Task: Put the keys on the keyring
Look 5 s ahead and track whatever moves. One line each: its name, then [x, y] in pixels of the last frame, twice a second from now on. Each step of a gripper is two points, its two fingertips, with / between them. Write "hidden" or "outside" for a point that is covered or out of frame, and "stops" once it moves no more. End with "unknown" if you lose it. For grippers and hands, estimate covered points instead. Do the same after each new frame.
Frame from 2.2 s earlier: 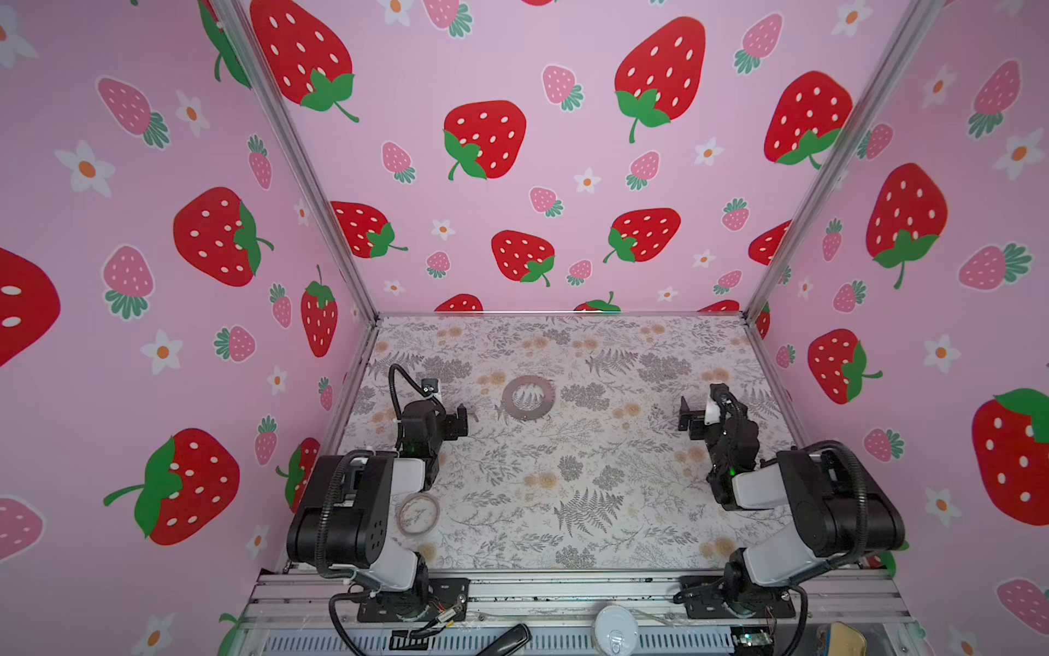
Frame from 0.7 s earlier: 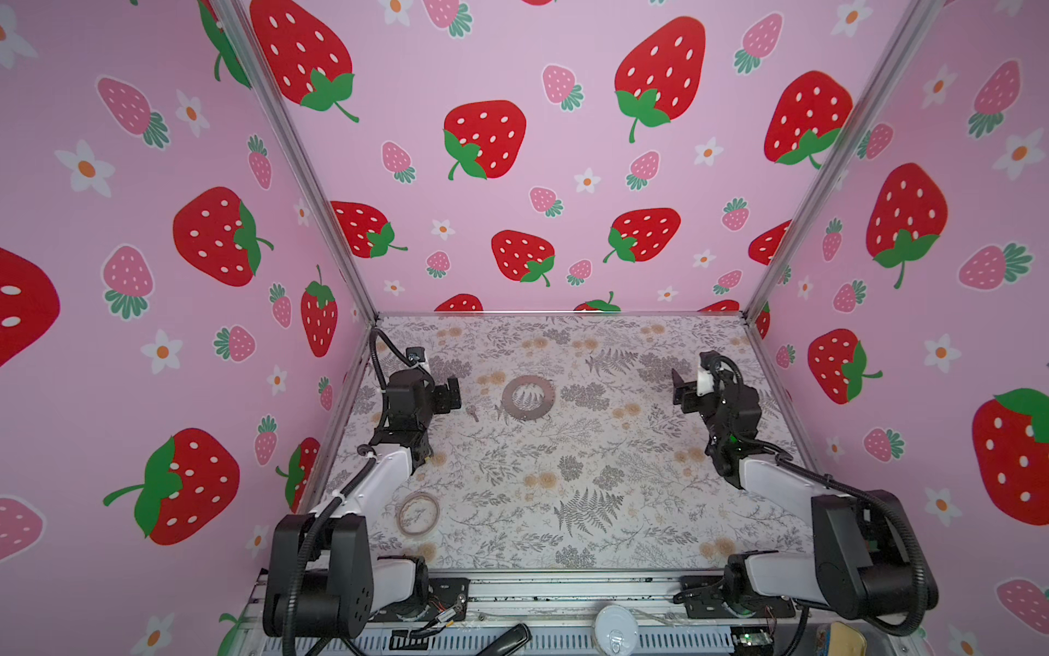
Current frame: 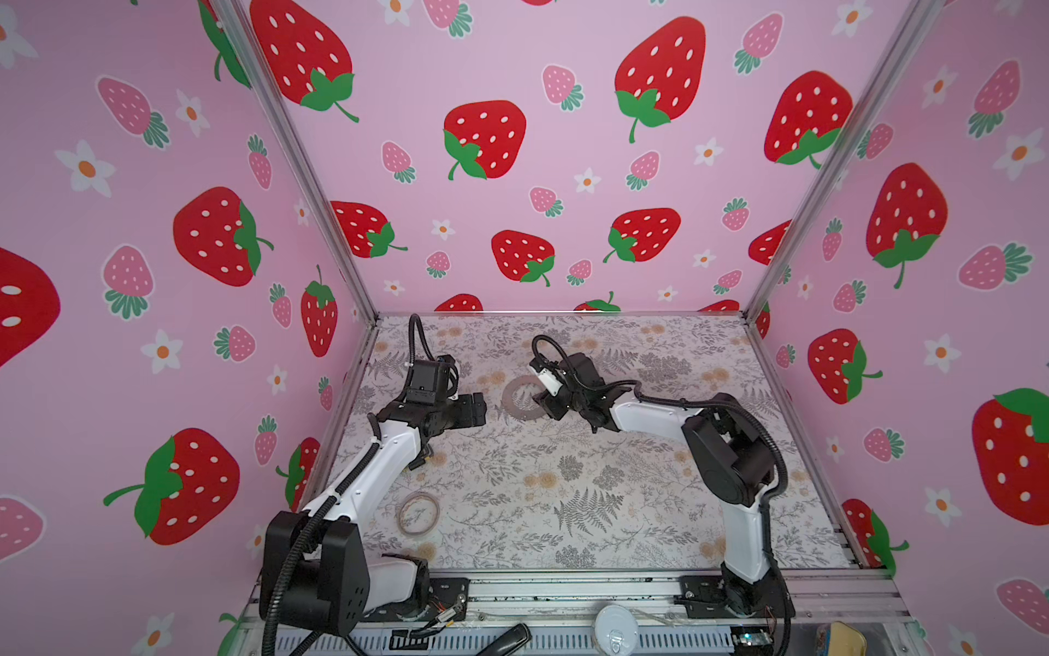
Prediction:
flat metal ring disc: [528, 397] [527, 397] [526, 399] [526, 399] [526, 399] [526, 399] [526, 399] [527, 404] [538, 423] [553, 427] [556, 428]
robot's left gripper: [450, 412]/[485, 408] [454, 418]/[488, 412] [454, 417]/[488, 413] [455, 416]/[486, 413] [453, 415]/[484, 413] [454, 416]/[485, 414] [454, 415]/[485, 413] [453, 411]/[485, 411] [463, 388]/[493, 397] [506, 417]/[522, 438] [526, 424]/[536, 444]
robot's right gripper: [534, 398]/[548, 383] [524, 403]/[537, 390] [534, 411]/[543, 399] [526, 415]/[531, 406] [521, 415]/[526, 407] [525, 421]/[530, 413] [523, 420]/[527, 415] [529, 423]/[529, 422] [547, 411]/[547, 410] [558, 424]/[558, 423] [557, 426]/[557, 425]

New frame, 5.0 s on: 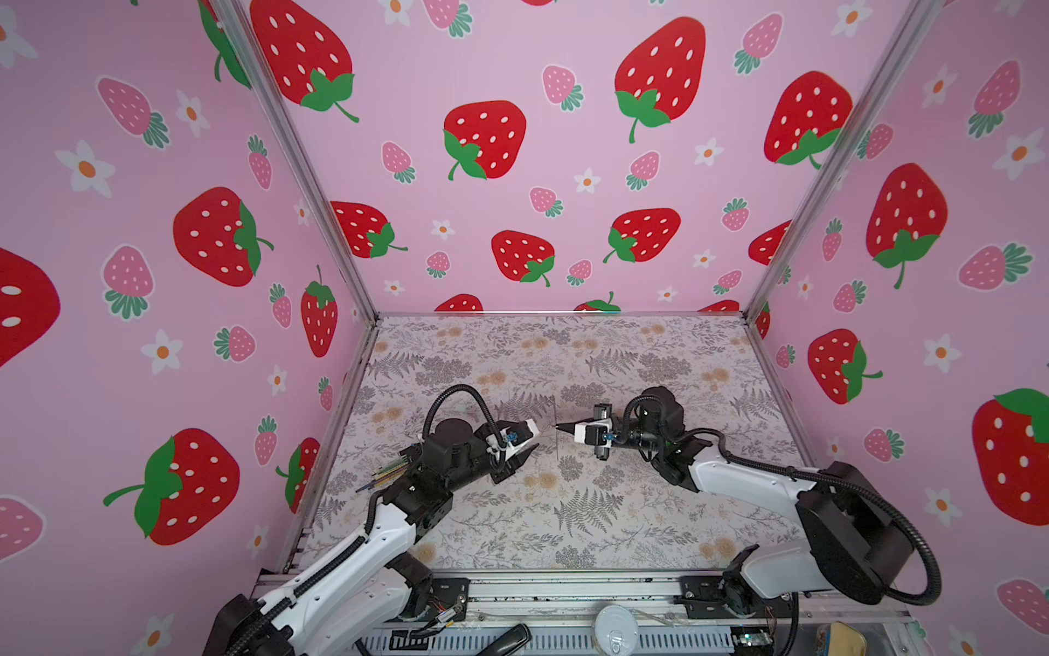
flat metal ring disc: [556, 428] [541, 444] [543, 448] [557, 444] stops
robot's left gripper: [526, 424]/[536, 444] [533, 428]/[542, 446] [537, 428]/[545, 444] [541, 422]/[549, 436] [547, 427]/[551, 436] [551, 432]/[553, 437] [553, 435]/[553, 436] [550, 434]/[550, 435] [549, 433]/[549, 434] [550, 432]/[550, 433] [541, 418]/[548, 433]

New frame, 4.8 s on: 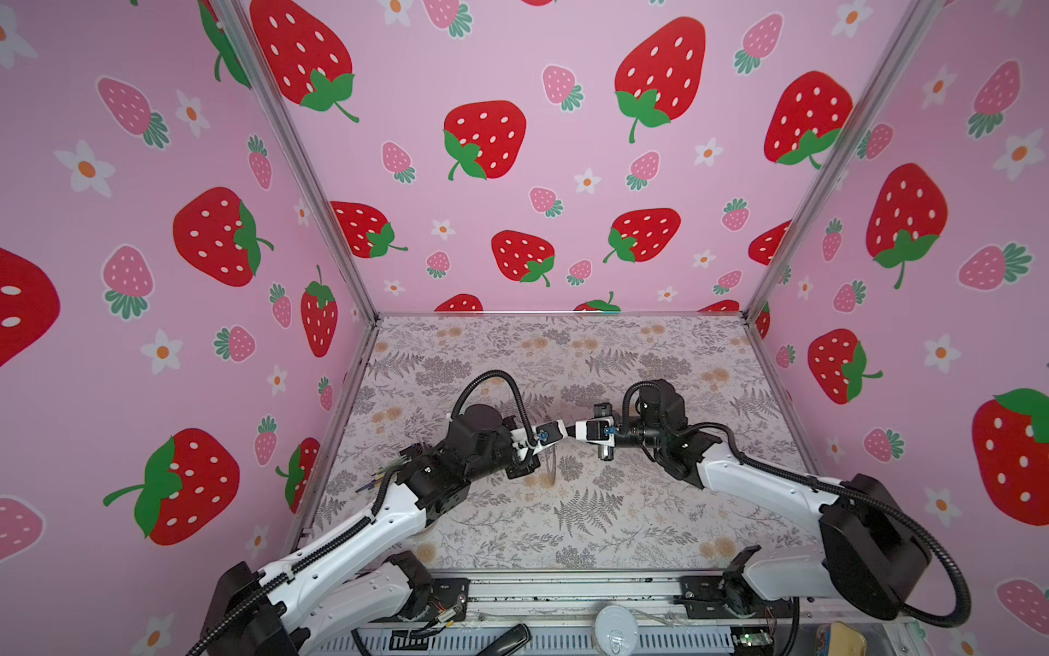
flat metal ring disc: [552, 454] [552, 448] [554, 453] [556, 454] [543, 446] [506, 424] [490, 400] [479, 400] [478, 405] [482, 408] [486, 408]
robot's left gripper: [550, 432]/[550, 434] [536, 421]/[542, 434] [545, 427]/[549, 437] [547, 432]/[548, 433] [540, 428]/[540, 429] [502, 411]/[502, 412] [471, 384]/[471, 384] [467, 383]/[468, 384] [472, 386]/[473, 386] [476, 388]/[477, 388] [480, 391]/[480, 391]
robot's right gripper: [558, 432]/[558, 431] [555, 428]/[555, 427] [554, 429]/[554, 428] [553, 432]/[553, 431] [557, 435]/[561, 411] [532, 392]/[542, 380] [481, 399]/[491, 389] [473, 411]/[485, 401] [466, 411]/[477, 400] [467, 415]/[479, 404] [460, 415]/[470, 403]

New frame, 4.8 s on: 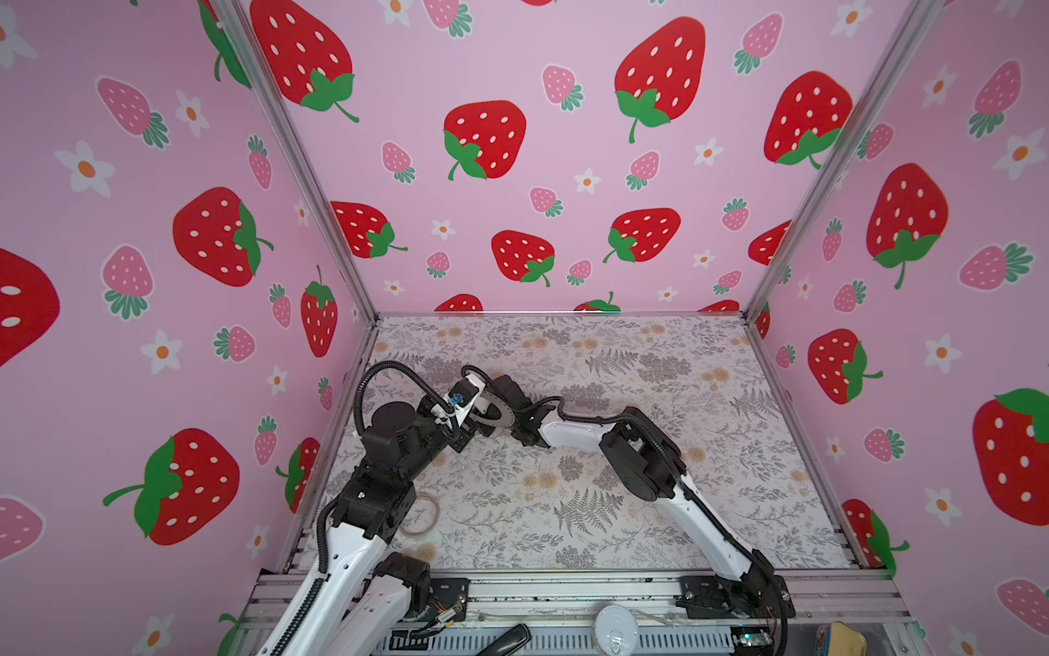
robot's right gripper: [461, 414]/[472, 401] [462, 415]/[469, 406] [475, 416]/[477, 413] [475, 418]/[477, 416] [508, 423]/[508, 422] [554, 425]/[557, 420] [511, 424]/[516, 415] [501, 425]/[507, 419] [494, 423]/[502, 416] [493, 421]/[496, 418] [499, 428]/[501, 426]

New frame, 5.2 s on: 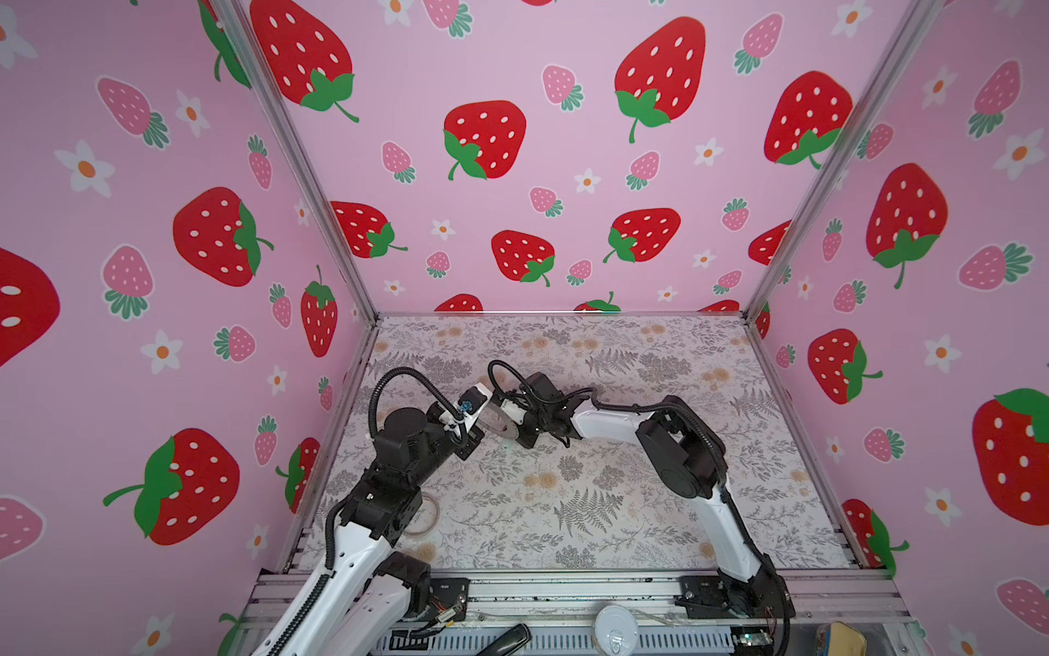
flat metal ring disc: [497, 417] [497, 420] [496, 421] [497, 421] [497, 422] [497, 423] [498, 423] [507, 428] [534, 441] [554, 451] [563, 466]
small key with mint tag: [538, 458] [538, 458] [538, 458] [538, 458] [538, 458] [537, 457] [536, 456] [546, 451] [575, 433] [588, 435] [584, 449]
robot's left gripper: [483, 400]/[484, 400] [483, 400]/[484, 400] [484, 400]/[484, 401] [485, 403]/[485, 403] [485, 403]/[486, 403] [486, 403]/[486, 403] [487, 403]/[488, 404] [494, 408]/[494, 408] [528, 423]/[528, 423] [554, 432]/[554, 433] [561, 443]/[561, 444]
robot's right gripper: [505, 432]/[506, 430] [524, 445]/[526, 437] [531, 439]/[533, 429] [531, 448]/[533, 438] [531, 453]/[533, 444] [531, 452]/[531, 446] [530, 449]/[530, 448] [542, 444]/[542, 443] [573, 421]/[574, 420] [590, 421]/[590, 420] [586, 443]/[586, 442]

